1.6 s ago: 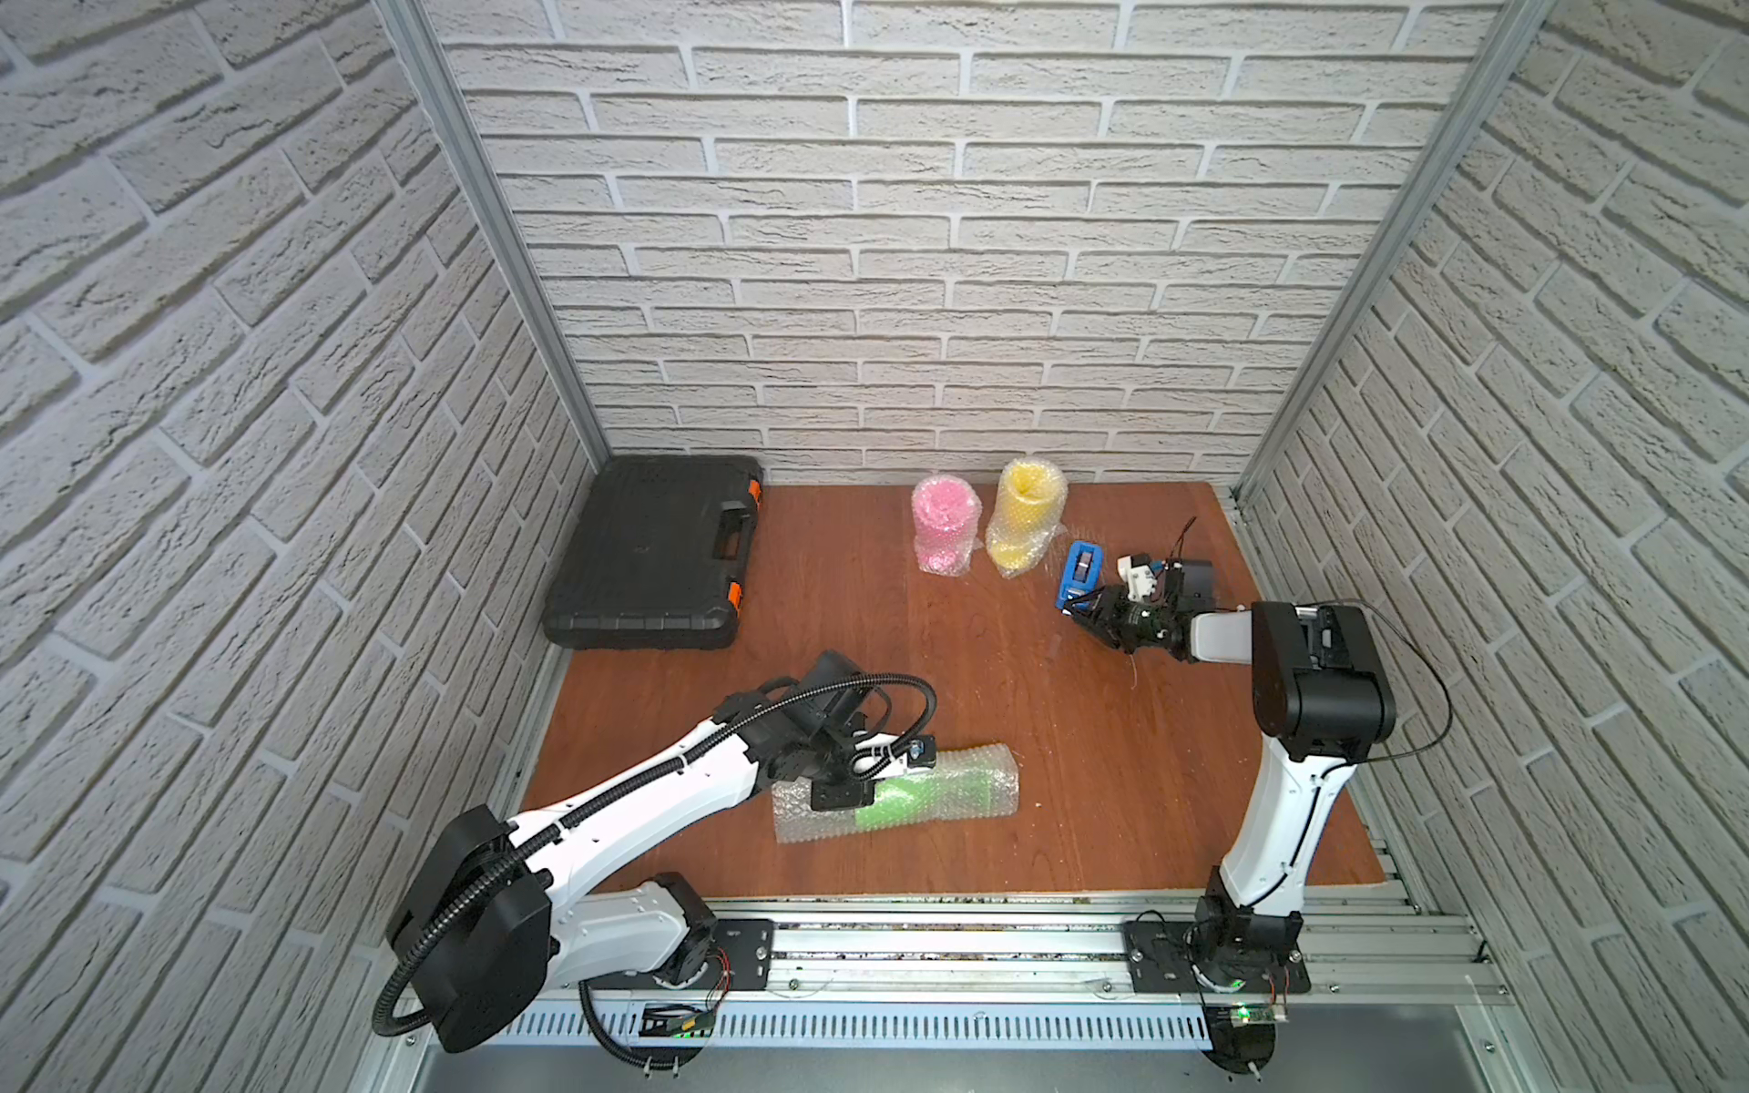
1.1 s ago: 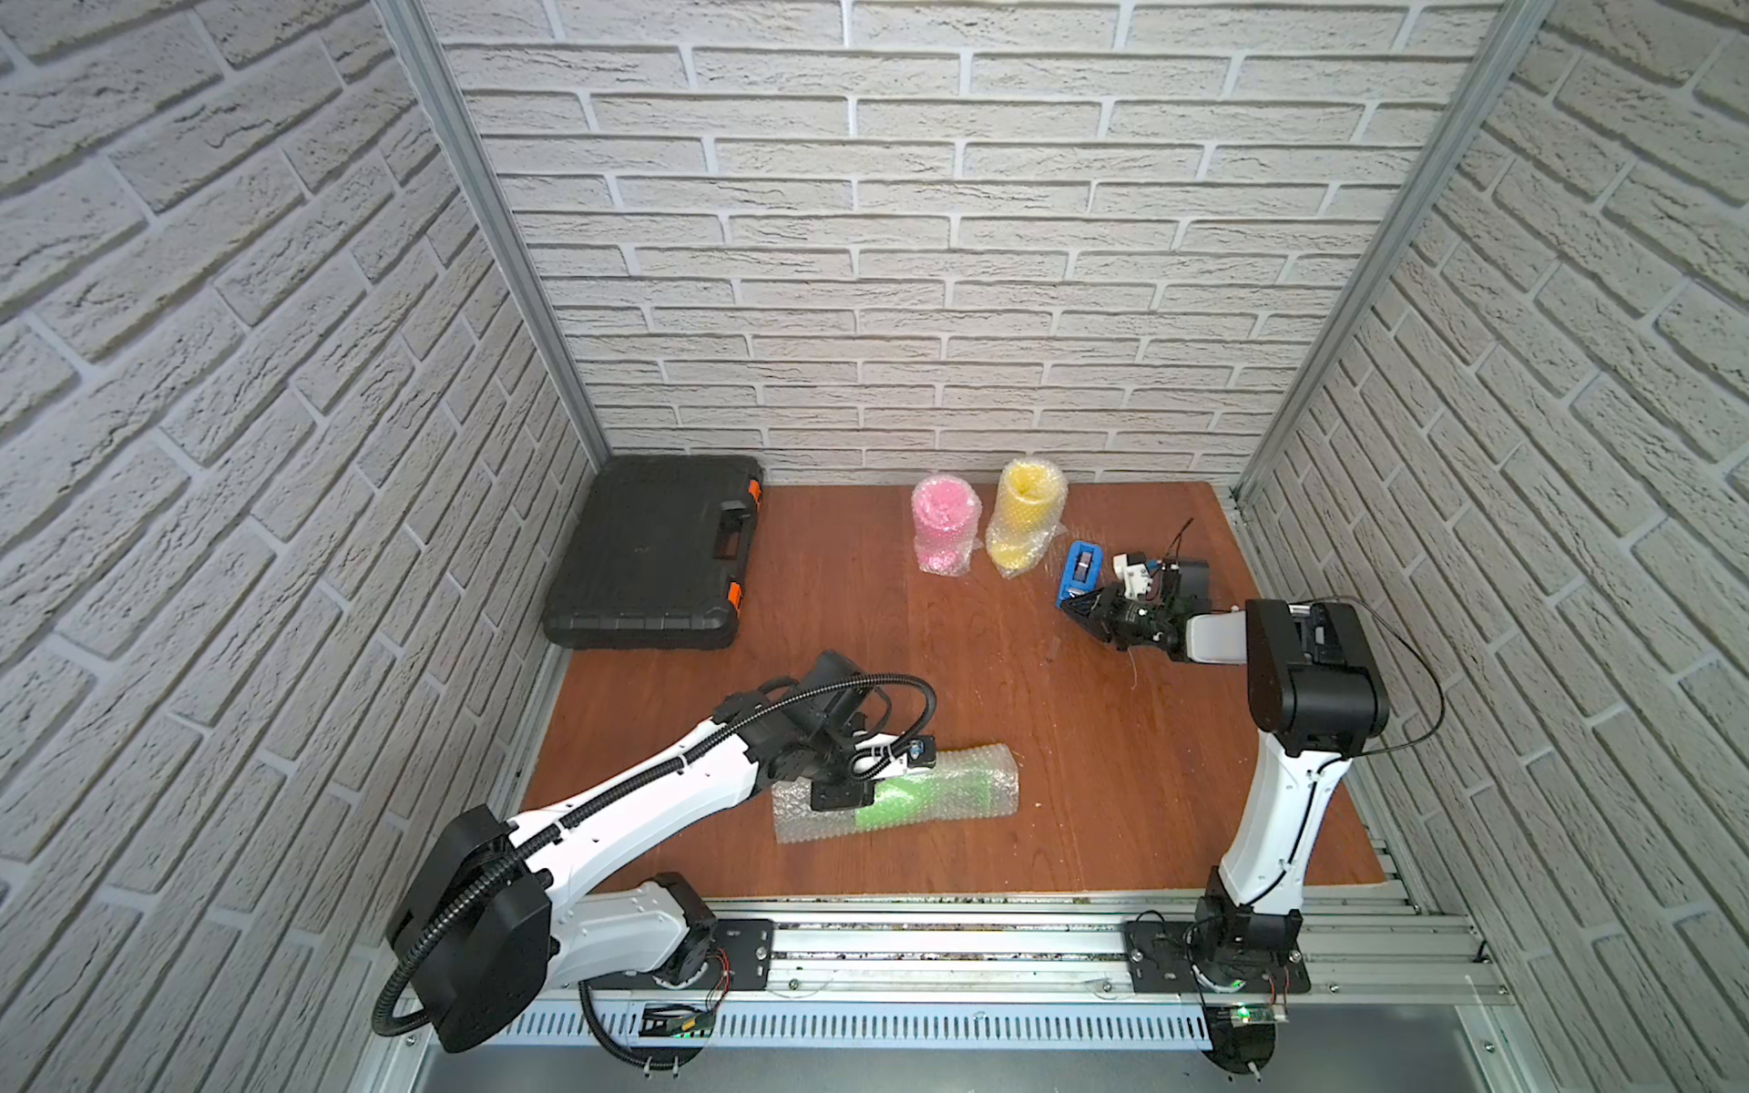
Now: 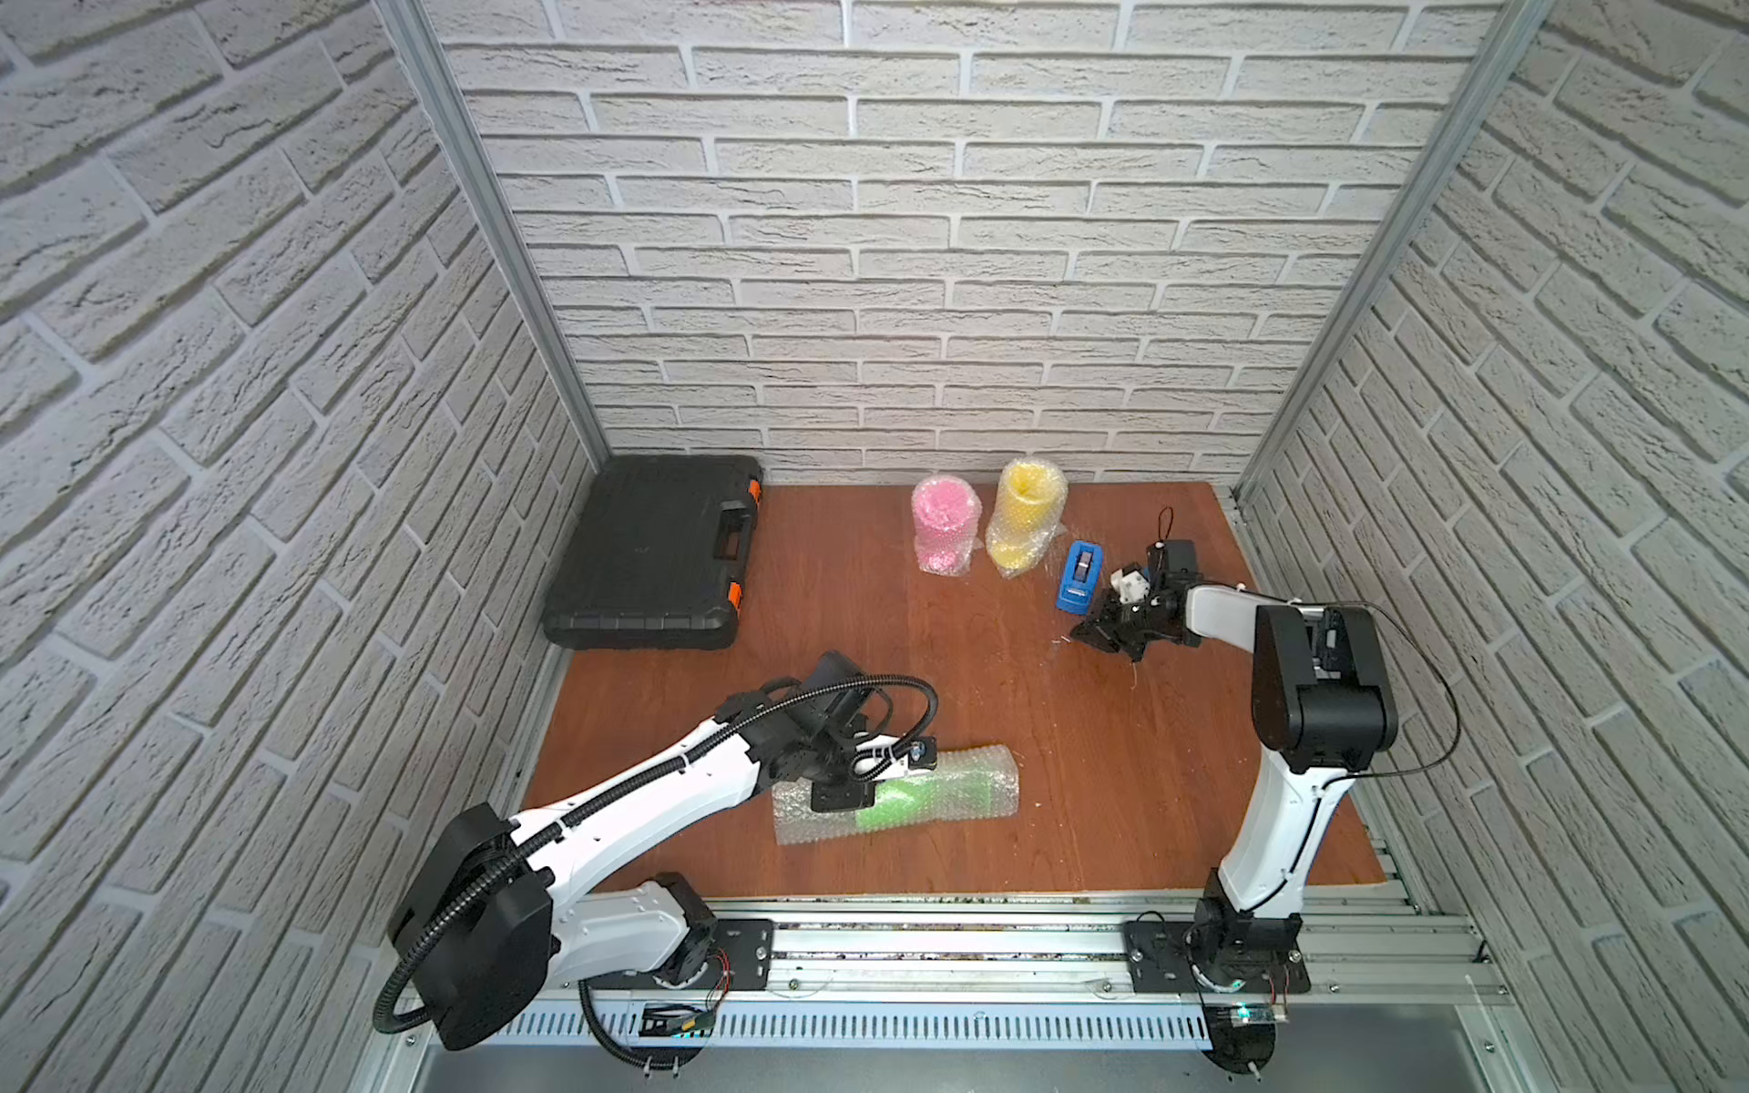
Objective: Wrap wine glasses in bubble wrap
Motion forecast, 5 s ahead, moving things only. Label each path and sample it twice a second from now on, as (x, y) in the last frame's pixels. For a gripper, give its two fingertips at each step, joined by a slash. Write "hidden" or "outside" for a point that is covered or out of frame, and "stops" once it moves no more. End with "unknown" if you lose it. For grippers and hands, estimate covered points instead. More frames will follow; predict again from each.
robot's right gripper: (1072, 633)/(1072, 633) (1066, 599)/(1066, 599) (1052, 607)/(1052, 607) (994, 742)/(994, 742) (952, 823)/(952, 823) (916, 816)/(916, 816) (910, 756)/(910, 756) (916, 758)/(916, 758) (948, 771)/(957, 760) (986, 734)/(1003, 710) (935, 820)/(941, 779)

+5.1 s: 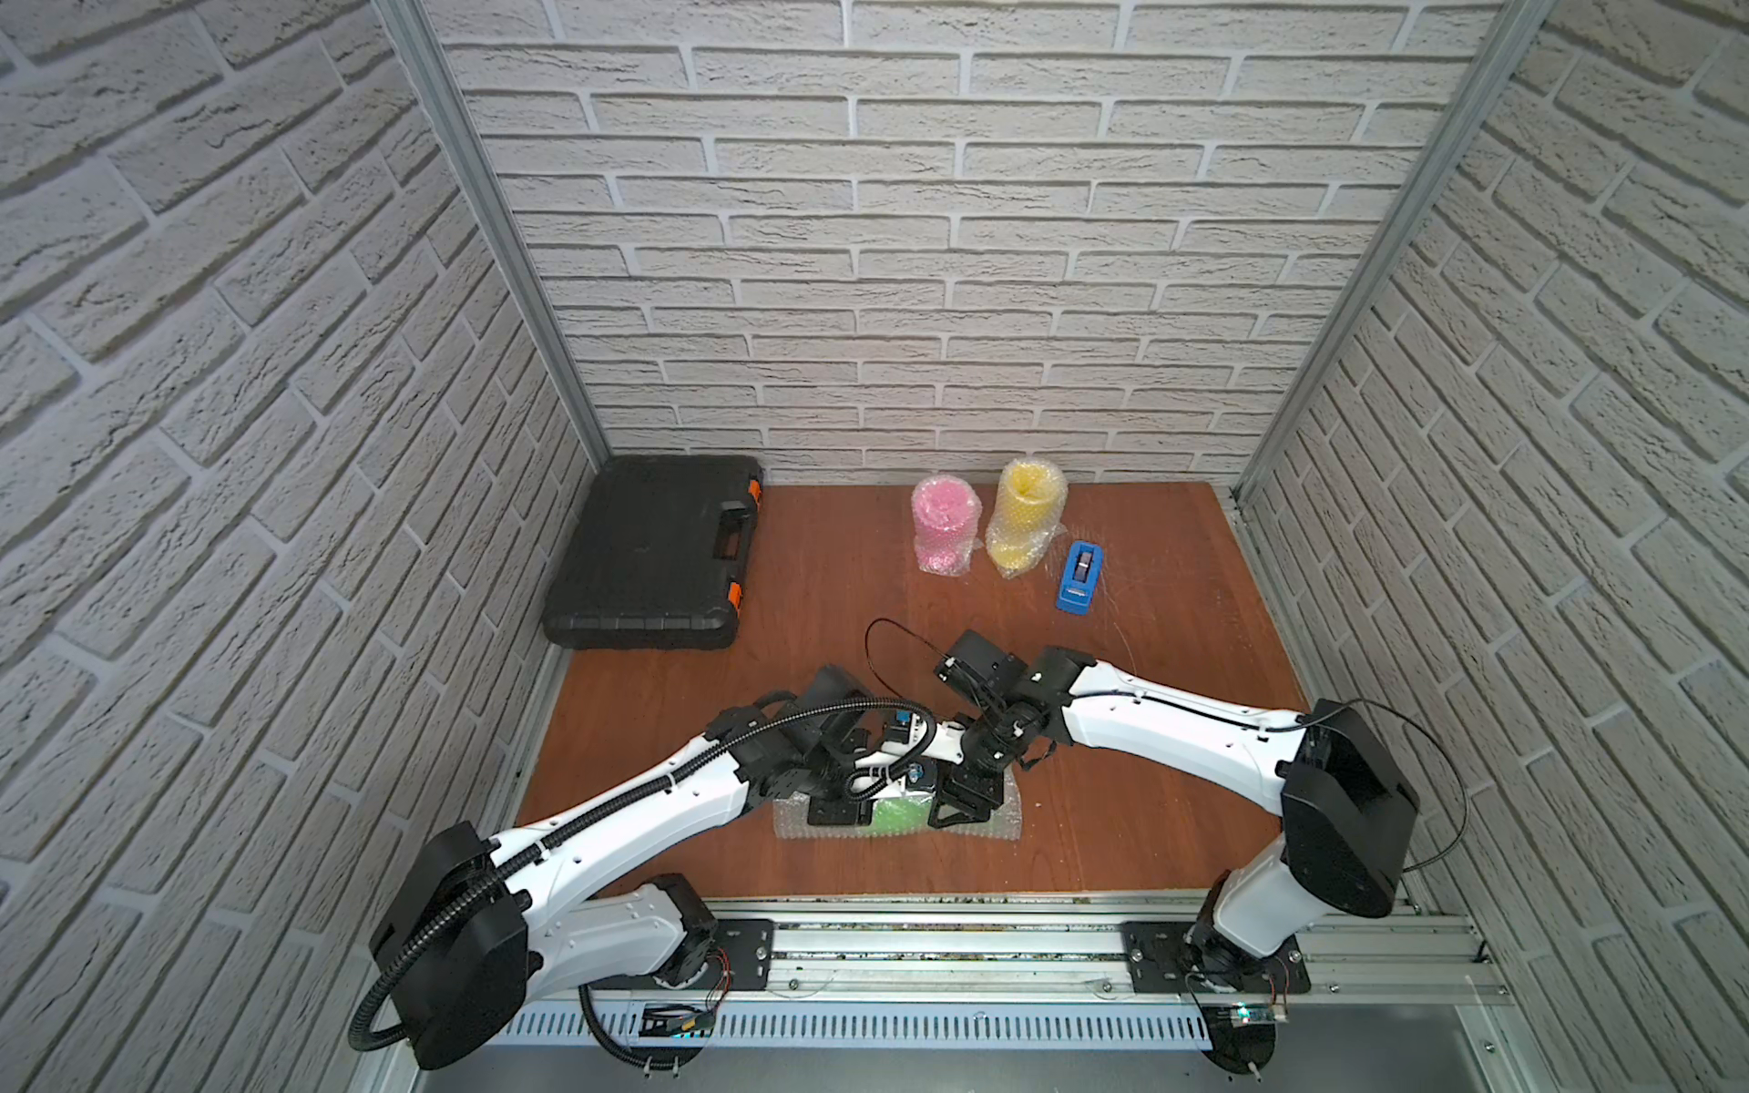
green wine glass in bubble wrap: (899, 801) (897, 797) (920, 746) (928, 730) (939, 751) (946, 766) (935, 773) (896, 771) (889, 775) (895, 778) (903, 781)
robot's left gripper: (881, 794)/(881, 795) (881, 787)/(880, 796) (857, 719)/(868, 805) (807, 706)/(833, 802) (821, 680)/(853, 771) (844, 677)/(871, 763) (861, 748)/(864, 772) (866, 745)/(867, 748) (885, 743)/(885, 745) (895, 778)/(895, 781) (915, 756)/(919, 770)
robot's right gripper: (932, 824)/(937, 784) (930, 797)/(931, 794) (965, 757)/(965, 757) (985, 749)/(985, 748) (1003, 770)/(1003, 769) (1007, 788)/(1007, 788) (979, 770)/(979, 770) (927, 774)/(927, 773) (911, 782)/(911, 782) (920, 772)/(920, 772) (923, 767)/(923, 766)

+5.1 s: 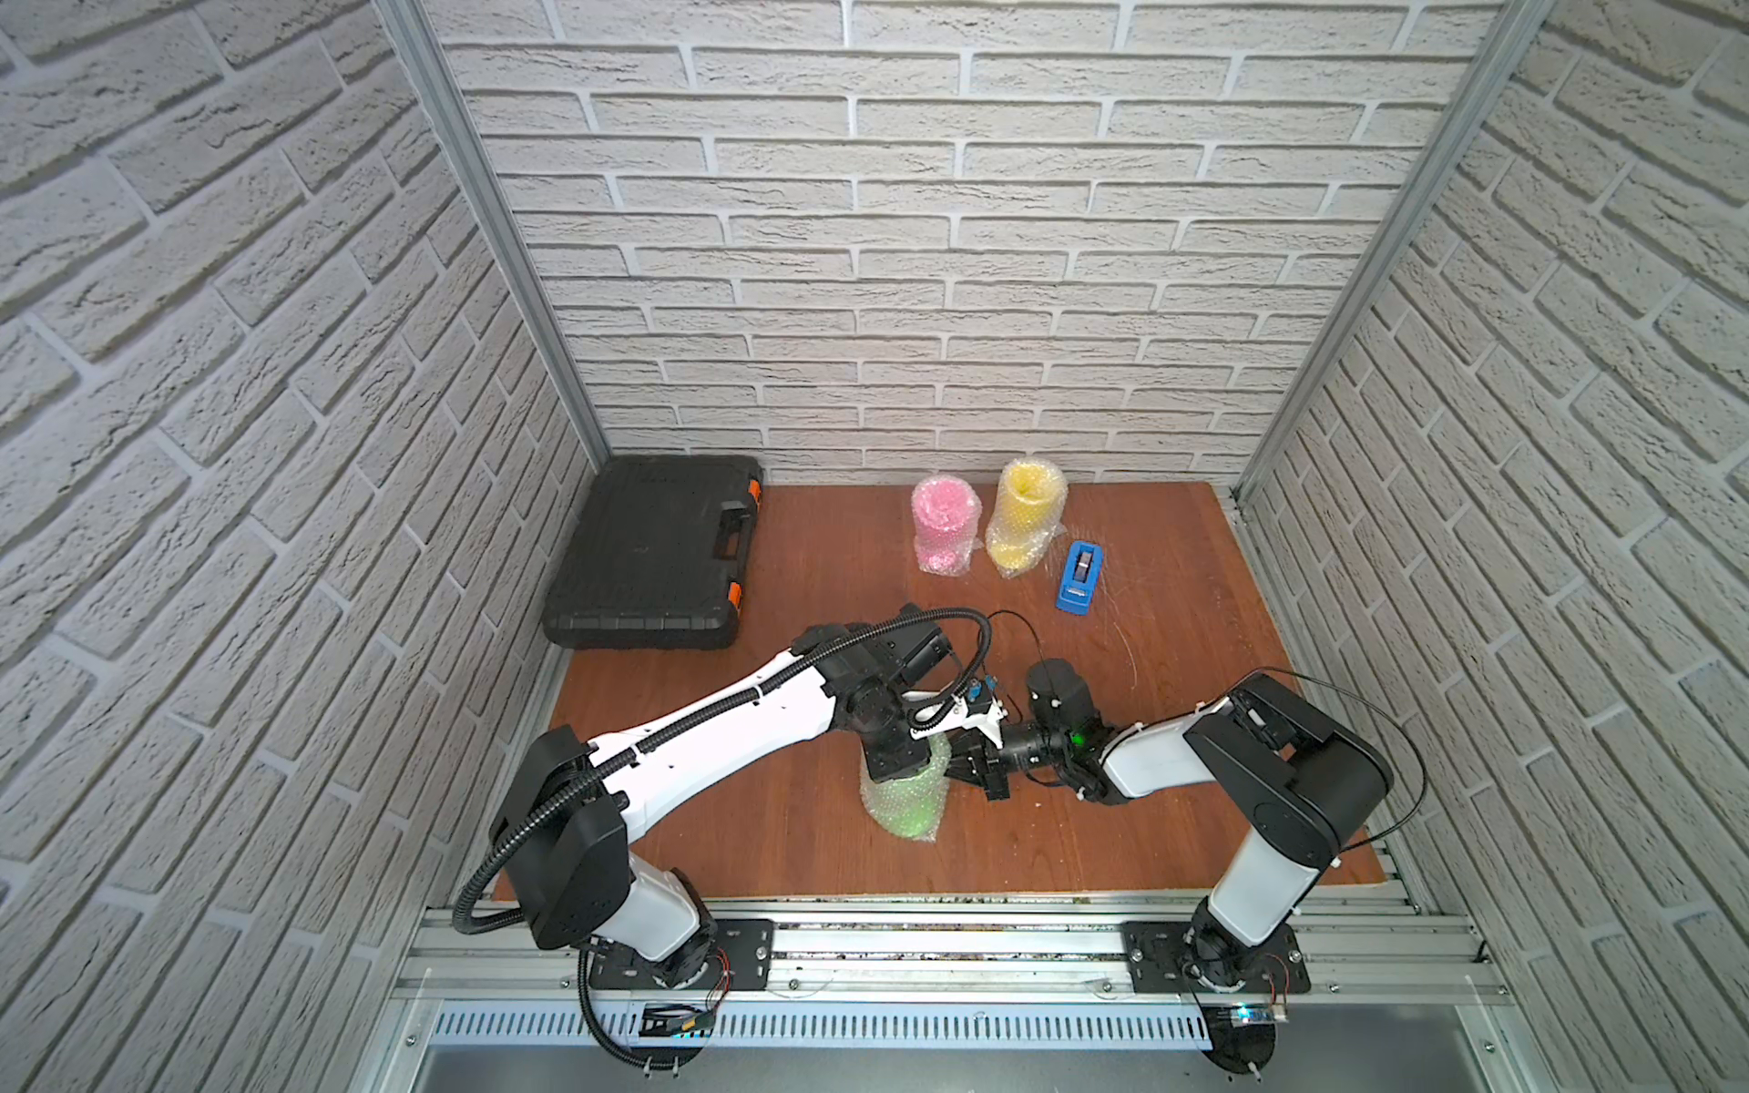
green wine glass in bubble wrap: (905, 781) (907, 777) (905, 778) (905, 776) (906, 772) (907, 771) (905, 771) (905, 769) (891, 755) (864, 666) (866, 595)
robot's left gripper: (912, 752)/(917, 771) (909, 701)/(919, 734) (914, 764)/(915, 765) (919, 747)/(926, 761) (880, 685)/(893, 703) (853, 721)/(877, 733) (860, 745)/(878, 755) (856, 718)/(875, 728) (851, 714)/(853, 715) (826, 632)/(827, 632) (833, 544)/(835, 545)
robot's right gripper: (923, 767)/(923, 766) (923, 766)/(923, 766) (923, 766)/(923, 766) (922, 764)/(922, 764) (923, 766)/(923, 765) (924, 766)/(924, 766) (923, 765)/(923, 764) (924, 766)/(924, 765) (929, 763)/(931, 752) (972, 705)/(990, 684) (1016, 698)/(1034, 682)

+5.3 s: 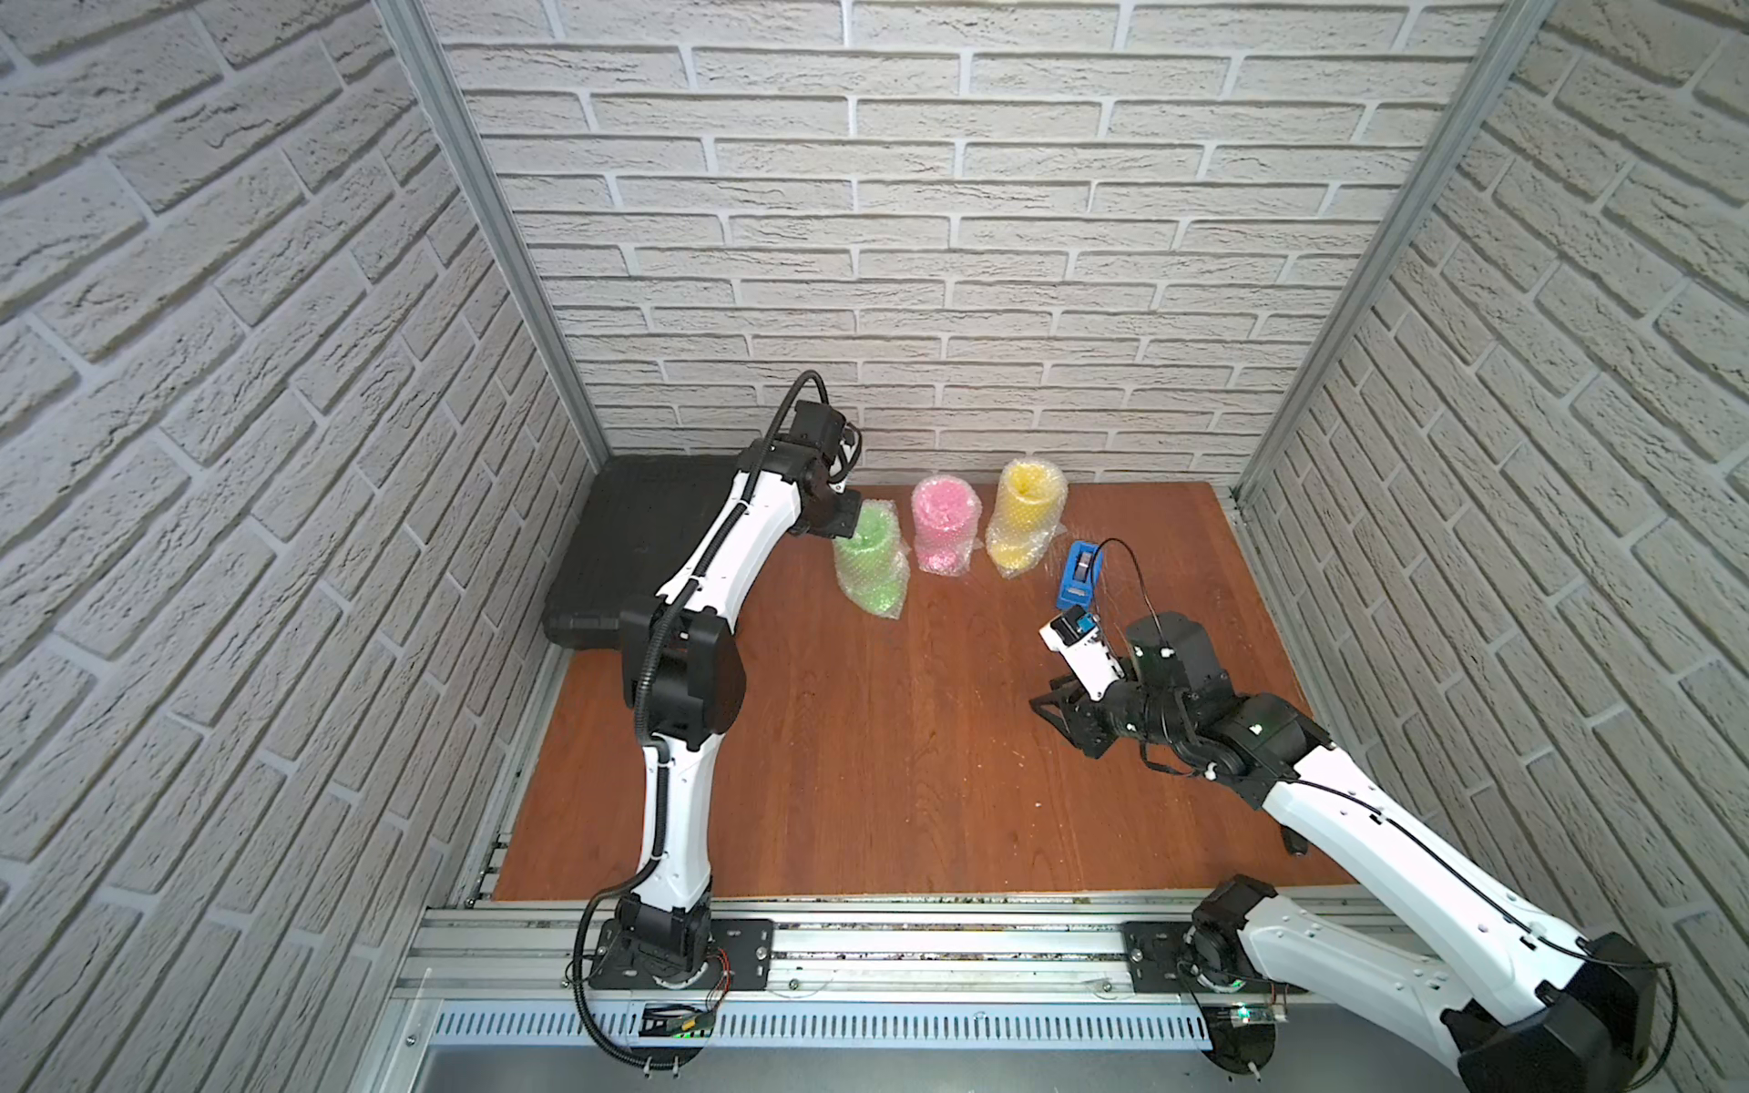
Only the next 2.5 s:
robot's left gripper: (840, 525)/(842, 525) (837, 517)/(862, 523) (827, 518)/(873, 527) (819, 490)/(874, 500) (735, 571)/(802, 583) (665, 677)/(732, 671)
robot's right gripper: (1032, 704)/(1050, 687) (1042, 705)/(1060, 689) (1041, 704)/(1060, 687) (1045, 700)/(1071, 679) (1100, 638)/(1167, 625) (1108, 652)/(1170, 652)

